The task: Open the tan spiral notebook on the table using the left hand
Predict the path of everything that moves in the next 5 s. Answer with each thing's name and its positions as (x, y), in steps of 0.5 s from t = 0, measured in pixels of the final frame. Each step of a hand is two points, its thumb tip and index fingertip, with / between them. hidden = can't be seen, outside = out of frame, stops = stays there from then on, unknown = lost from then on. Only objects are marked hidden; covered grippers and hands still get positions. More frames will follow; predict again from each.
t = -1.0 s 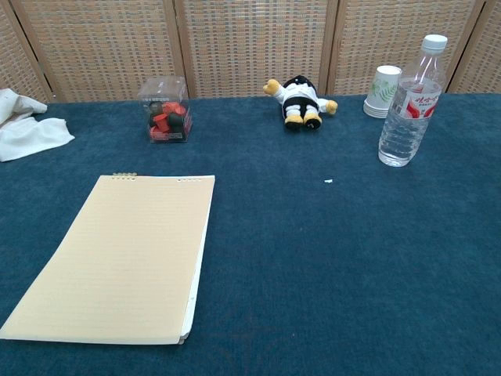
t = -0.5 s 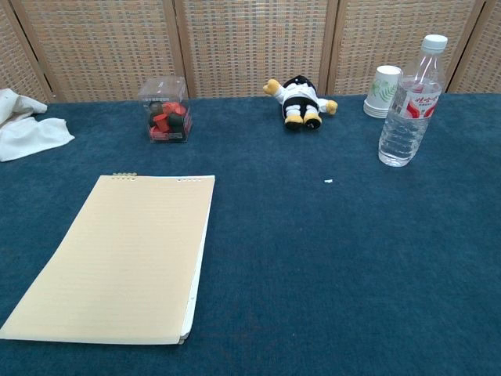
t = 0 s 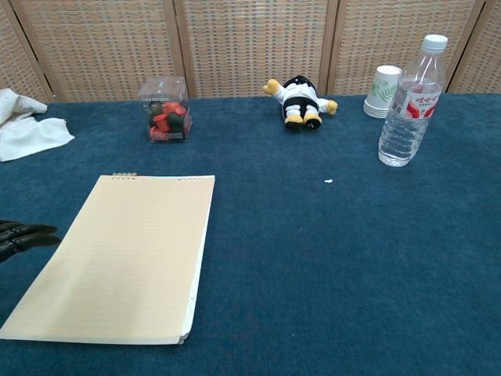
tan spiral notebook: (122, 263) (122, 263) (122, 263) (124, 259) (126, 256) (132, 249) (133, 246) (135, 247) (136, 247) (138, 246) (141, 245)
left robot hand: (0, 345)/(62, 240) (5, 349)/(78, 251) (16, 343)/(86, 250) (23, 334)/(90, 244) (28, 326)/(91, 245) (38, 306)/(97, 229) (47, 276)/(108, 196) (53, 288)/(111, 218) (47, 297)/(104, 224) (49, 290)/(106, 223) (55, 279)/(111, 224)

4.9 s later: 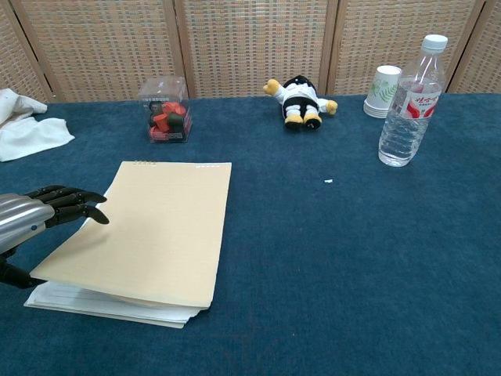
tan spiral notebook: (140, 245) (143, 245) (144, 246) (146, 248) (130, 265) (103, 295) (94, 302) (74, 226) (69, 232) (69, 255) (67, 268)
left robot hand: (53, 277)/(108, 222) (64, 285)/(122, 228) (69, 283)/(105, 259) (90, 249)/(101, 251) (38, 244)/(51, 244) outside outside outside outside outside outside

